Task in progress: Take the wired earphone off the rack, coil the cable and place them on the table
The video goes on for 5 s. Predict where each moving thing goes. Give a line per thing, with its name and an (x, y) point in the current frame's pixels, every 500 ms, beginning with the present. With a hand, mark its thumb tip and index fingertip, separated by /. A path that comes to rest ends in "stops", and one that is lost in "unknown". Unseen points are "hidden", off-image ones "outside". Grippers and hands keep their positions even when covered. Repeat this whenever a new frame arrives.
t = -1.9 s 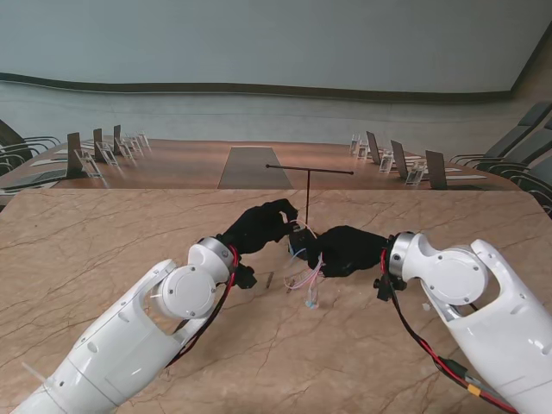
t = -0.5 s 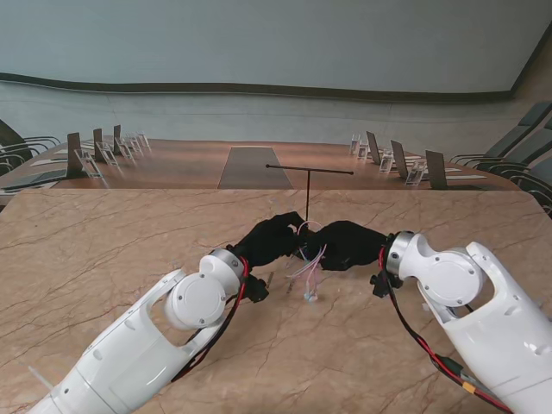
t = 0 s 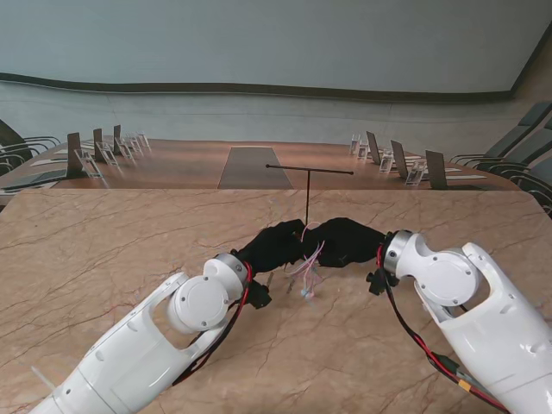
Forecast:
pink and blue wired earphones: (307, 262) (309, 263) (311, 263) (312, 264) (313, 266) (312, 266) (314, 269) (319, 273) (322, 273) (327, 270) (328, 264)
left hand: (305, 244)/(305, 232) (307, 246)/(306, 236) (309, 247)/(306, 241) (310, 247)/(307, 241) (312, 246)/(309, 241) (314, 247)/(310, 241) (317, 246)/(312, 240) (314, 245)/(308, 239) (303, 243)/(298, 238) (292, 245)/(288, 240) (292, 251)/(288, 247)
right hand: (314, 249)/(306, 251) (317, 248)/(309, 249) (320, 248)/(313, 246) (322, 249)/(314, 248) (324, 251)/(316, 250) (323, 254)/(316, 252) (324, 256)/(317, 253) (325, 258)/(318, 255) (329, 261)/(323, 256) (333, 260)/(327, 254) (333, 254)/(326, 248)

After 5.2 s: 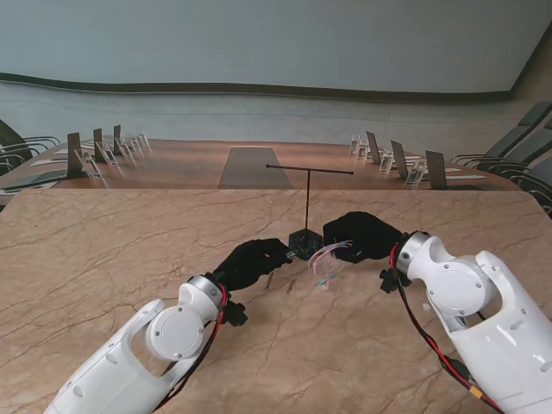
pink and blue wired earphones: (328, 260) (335, 248) (329, 241) (327, 241) (325, 241) (323, 244) (320, 246) (318, 247) (319, 246) (321, 244) (326, 241)
left hand: (293, 254)/(290, 250) (303, 267)/(302, 261) (329, 284)/(331, 278) (328, 277)/(332, 269) (328, 273)/(333, 263) (330, 275)/(336, 265) (333, 277)/(339, 267) (332, 278)/(338, 273) (332, 280)/(336, 277) (330, 284)/(333, 281) (326, 285)/(330, 283)
right hand: (332, 251)/(326, 245) (337, 237)/(333, 232) (329, 228)/(324, 222) (326, 230)/(323, 224) (324, 232)/(321, 226) (320, 234)/(317, 228) (316, 237)/(314, 231) (316, 239)/(313, 232) (318, 238)/(315, 232) (321, 233)/(318, 227) (328, 226)/(325, 220)

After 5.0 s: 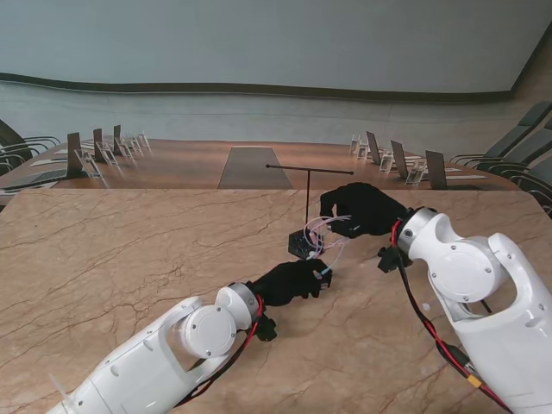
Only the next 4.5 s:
pink and blue wired earphones: (326, 241) (339, 233) (340, 262) (336, 302) (340, 309) (347, 302) stops
left hand: (326, 285)/(329, 283) (314, 287)/(317, 284) (290, 281)/(294, 276) (286, 280)/(288, 275) (284, 280)/(286, 275) (284, 277)/(285, 271) (282, 274)/(283, 269) (275, 275)/(276, 263) (265, 276)/(262, 259) (260, 276)/(256, 258)
right hand: (328, 226)/(325, 220) (342, 218)/(339, 212) (340, 252)/(338, 245) (331, 290)/(328, 283) (336, 295)/(335, 288) (347, 287)/(348, 279) (351, 284)/(350, 266) (349, 281)/(350, 257) (353, 283)/(355, 258) (357, 283)/(360, 257)

